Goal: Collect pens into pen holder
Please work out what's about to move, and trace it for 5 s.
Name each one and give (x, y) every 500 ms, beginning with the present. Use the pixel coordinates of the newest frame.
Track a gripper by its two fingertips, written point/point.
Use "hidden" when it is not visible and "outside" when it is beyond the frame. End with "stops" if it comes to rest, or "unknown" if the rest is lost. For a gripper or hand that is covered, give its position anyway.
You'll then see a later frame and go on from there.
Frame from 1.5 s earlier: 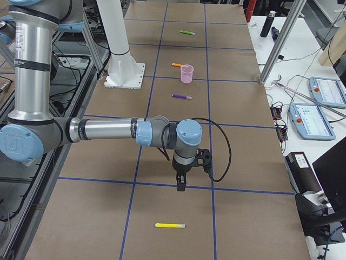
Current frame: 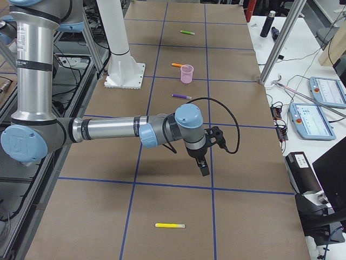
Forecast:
green pen: (188, 32) (188, 32) (188, 32) (188, 32) (188, 32) (188, 32) (187, 32) (187, 32) (187, 32) (191, 32) (194, 36)
robot's left gripper: outside outside/(196, 2) (197, 13)/(194, 17) (198, 27)/(195, 32) (197, 32)/(195, 35) (196, 33)/(194, 35) (194, 33)/(193, 35) (193, 35)/(192, 36) (192, 34)/(191, 35) (194, 33)/(193, 33) (203, 34)/(202, 35)
robot's right gripper: (198, 156)/(205, 173) (198, 148)/(204, 165) (198, 143)/(203, 160) stops

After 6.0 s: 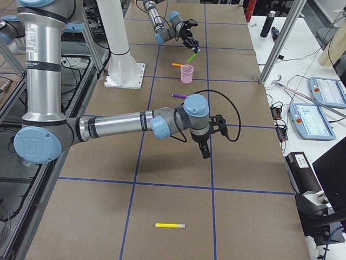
robot's left gripper: (198, 54)/(197, 54) (196, 59)/(194, 59) (195, 59)/(188, 59) (200, 55)/(193, 56) (206, 30)/(201, 33) (205, 11)/(200, 15) (203, 0)/(199, 4) outside/(196, 1) stops
robot's right gripper: (200, 140)/(205, 156) (200, 139)/(206, 156) (201, 134)/(206, 151) (201, 113)/(204, 128) (200, 95)/(201, 109) (194, 89)/(193, 101) (191, 90)/(190, 100) (189, 92)/(187, 101) (187, 94)/(185, 100) stops

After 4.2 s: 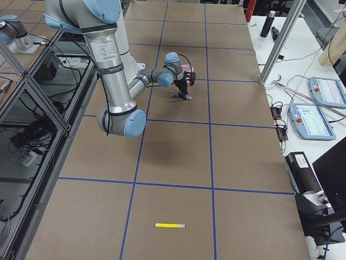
purple pen: (182, 97) (182, 97) (182, 97) (182, 96) (186, 87) (194, 72) (193, 67) (191, 65) (188, 71) hidden hidden
robot's left gripper: outside/(195, 1) outside/(194, 1) outside/(194, 1) outside/(194, 1) outside/(194, 1) outside/(194, 2) outside/(195, 3) (199, 0)/(195, 4) (199, 0)/(195, 4) (200, 1)/(195, 4) (200, 8)/(196, 11)
robot's right gripper: (187, 95)/(185, 100) (186, 96)/(185, 100) (185, 97)/(185, 100) (185, 98)/(185, 99) (190, 86)/(189, 88) (198, 72)/(198, 74) (196, 63)/(195, 65) (195, 63)/(194, 65) (194, 64)/(193, 66) (194, 58)/(191, 67) (199, 60)/(197, 70)

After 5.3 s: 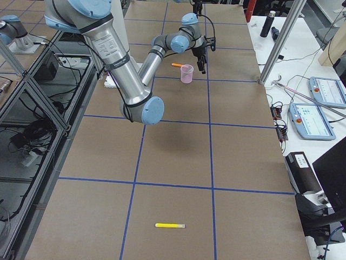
orange pen: (180, 66) (180, 66) (180, 66) (180, 66) (180, 66) (180, 66) (180, 66) (184, 63) (188, 59) (193, 56) hidden
robot's left gripper: (200, 18)/(196, 21) (196, 38)/(192, 41) (189, 51)/(186, 56) (188, 60)/(185, 65) (186, 64)/(184, 67) (185, 67)/(183, 70) (185, 68)/(184, 70) (187, 66)/(186, 67) (192, 54)/(191, 55) (199, 56)/(198, 56) (198, 62)/(196, 62)
robot's right gripper: (205, 65)/(204, 74) (212, 73)/(214, 84) (215, 87)/(220, 100) (213, 95)/(219, 108) stops

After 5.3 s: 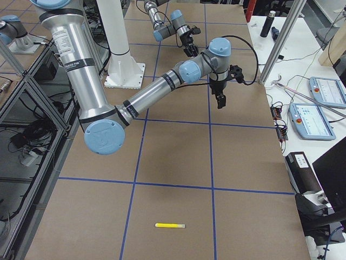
yellow pen: (170, 225) (170, 225) (170, 225) (170, 225) (170, 225) (170, 225) (170, 225) (170, 225) (170, 225) (170, 225) (175, 219)
robot's left gripper: (198, 62)/(195, 63) (200, 57)/(194, 59) (206, 35)/(201, 37) (208, 12)/(202, 15) (206, 1)/(200, 3) (205, 0)/(199, 3) stops
robot's right gripper: (214, 95)/(220, 108) (213, 98)/(219, 111) (206, 121)/(212, 135) (186, 156)/(192, 173) (180, 189)/(183, 208) (174, 209)/(174, 228) (173, 214)/(173, 230) (177, 217)/(177, 231) (179, 219)/(179, 231) (178, 221)/(178, 230) (177, 222)/(177, 229)

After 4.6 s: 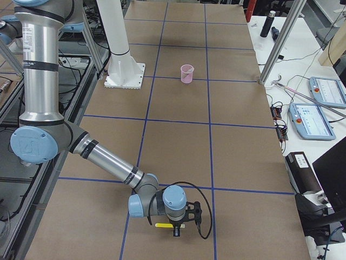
yellow pen: (170, 225) (177, 218) (184, 210) (191, 197) (200, 164) (209, 131) (216, 99) (214, 75) (206, 67) (198, 60) (192, 66)
robot's left gripper: outside/(199, 3) outside/(197, 2) outside/(197, 2) outside/(195, 3) outside outside stops
robot's right gripper: (178, 221)/(178, 230) (177, 223)/(177, 228) (181, 220)/(181, 224) (200, 196)/(201, 199) (213, 158)/(213, 162) (218, 123)/(218, 126) (223, 94)/(223, 97) (218, 69)/(218, 72) (211, 57)/(210, 60) (200, 59)/(200, 61) (197, 59)/(196, 65)

